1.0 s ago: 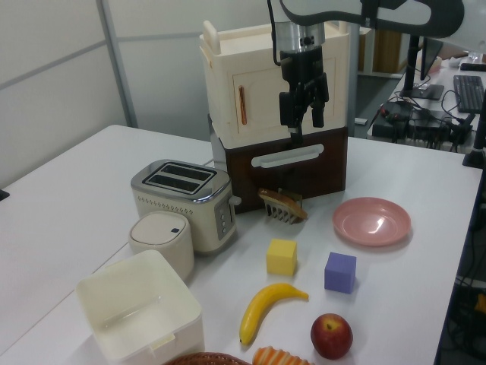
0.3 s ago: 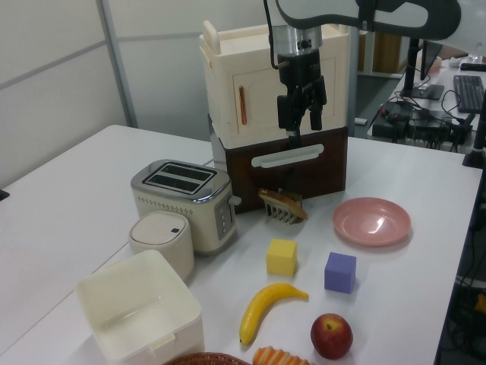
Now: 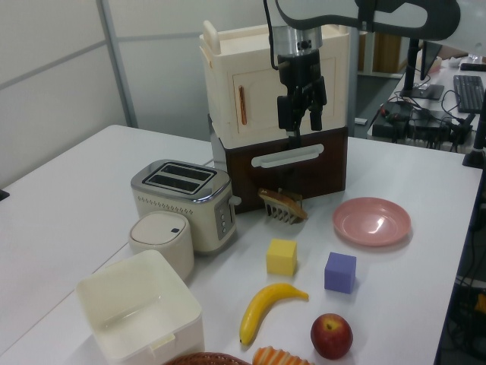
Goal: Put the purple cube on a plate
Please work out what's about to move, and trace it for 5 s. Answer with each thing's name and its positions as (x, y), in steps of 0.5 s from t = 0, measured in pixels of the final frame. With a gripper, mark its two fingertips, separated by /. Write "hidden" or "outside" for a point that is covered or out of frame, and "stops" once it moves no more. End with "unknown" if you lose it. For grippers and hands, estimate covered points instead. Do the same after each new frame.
purple cube: (340, 272) (340, 272) (340, 272) (341, 273) (341, 273) (341, 273) (340, 273) (339, 268) (350, 207) (363, 208) (363, 215)
gripper: (316, 131)/(296, 147) (308, 175)/(292, 195) (329, 228)/(322, 253) (347, 241)/(342, 268) (349, 236)/(344, 263) (344, 240)/(338, 266) (342, 254)/(337, 280) (341, 265)/(337, 282) (350, 193)/(342, 206) (369, 203)/(361, 216) (365, 171)/(352, 190)

